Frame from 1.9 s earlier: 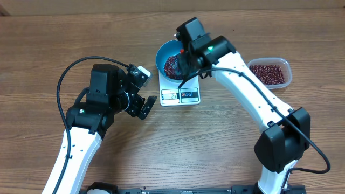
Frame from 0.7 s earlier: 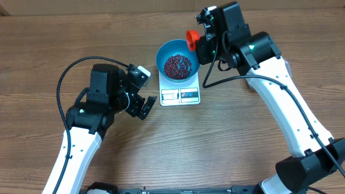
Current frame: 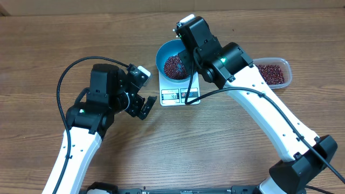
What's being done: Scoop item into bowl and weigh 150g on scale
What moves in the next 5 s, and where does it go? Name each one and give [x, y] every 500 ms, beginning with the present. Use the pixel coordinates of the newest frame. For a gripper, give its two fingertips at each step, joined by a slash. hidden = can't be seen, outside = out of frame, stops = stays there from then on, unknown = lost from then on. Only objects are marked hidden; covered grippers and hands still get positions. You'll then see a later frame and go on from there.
red measuring scoop: hidden [212, 33] [262, 46] [272, 61] [278, 74] [269, 72] [265, 72] [269, 72] [271, 72] [275, 72] [275, 66]
robot's right gripper: [195, 50]/[195, 50] [226, 40]/[226, 40] [294, 52]/[294, 52] [285, 70]/[285, 70] [281, 73]/[281, 73] [267, 72]/[267, 72] [272, 71]/[272, 71] [274, 73]/[274, 73] [280, 77]/[280, 77] [289, 77]/[289, 77] [289, 72]/[289, 72]

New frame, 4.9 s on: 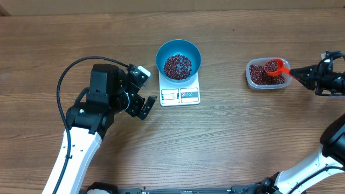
red measuring scoop: [277, 68] [266, 60] [230, 58] [194, 56] [183, 54] hidden [184, 44] [203, 37] [293, 46] [281, 64] [271, 71]
robot's right gripper: [290, 73]/[290, 73] [279, 67]/[279, 67] [242, 61]/[242, 61] [205, 55]/[205, 55] [191, 54]/[191, 54] [188, 56]/[188, 56] [186, 55]/[186, 55] [211, 44]/[211, 44] [298, 50]/[298, 50] [285, 69]/[285, 69] [274, 73]/[274, 73]

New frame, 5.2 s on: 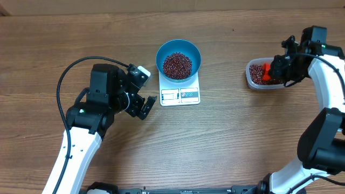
red measuring scoop: [267, 72] [268, 72] [275, 72] [270, 68] [256, 62] [229, 55] [198, 59] hidden hidden hidden [267, 44]
robot's right gripper: [269, 74]/[269, 74] [273, 74]/[273, 74] [281, 75]/[281, 75] [288, 74]/[288, 74] [277, 68]/[277, 68] [239, 56]/[239, 56] [200, 60]/[200, 60] [190, 57]/[190, 57] [191, 53]/[191, 53] [207, 44]/[207, 44] [295, 52]/[295, 52]

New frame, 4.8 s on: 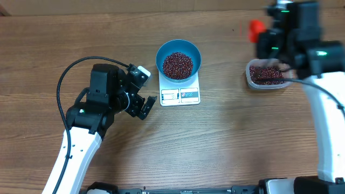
red measuring scoop: [258, 32] [280, 61] [279, 73] [273, 73] [269, 72] [271, 74] [272, 75] [272, 75] [271, 75] [271, 74] [273, 71]
robot's right gripper: [263, 42]/[263, 42] [296, 66]/[296, 66] [285, 75]/[285, 75] [270, 79]/[270, 79] [271, 77]/[271, 77] [274, 81]/[274, 81] [275, 83]/[275, 83] [275, 83]/[275, 83] [275, 83]/[275, 83] [273, 82]/[273, 82] [279, 80]/[279, 80]

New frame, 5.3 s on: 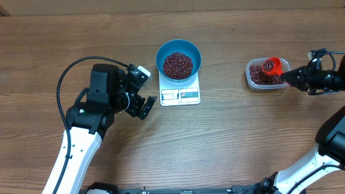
red measuring scoop: [274, 67] [258, 62] [222, 56] [195, 54] [188, 54] [180, 54] hidden [185, 43] [193, 40] [207, 35] [236, 38]
robot's right gripper: [281, 77]/[281, 77] [269, 73]/[269, 73] [231, 65]/[231, 65] [203, 69]/[203, 69] [203, 68]/[203, 68] [186, 66]/[186, 66] [186, 62]/[186, 62] [189, 60]/[189, 60] [192, 57]/[192, 57] [207, 48]/[207, 48] [250, 48]/[250, 48]

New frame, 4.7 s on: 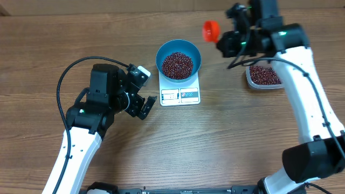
red measuring scoop: [212, 33] [252, 40] [283, 49] [281, 64] [276, 72] [270, 75] [263, 74] [261, 74] [262, 73] [265, 71] [273, 71]
robot's right gripper: [223, 46]/[223, 46] [266, 51]/[266, 51] [286, 61]/[286, 61] [285, 74]/[285, 74] [281, 79]/[281, 79] [275, 81]/[275, 81] [260, 81]/[260, 81] [268, 80]/[268, 80] [264, 83]/[264, 83] [271, 81]/[271, 81] [276, 81]/[276, 81]

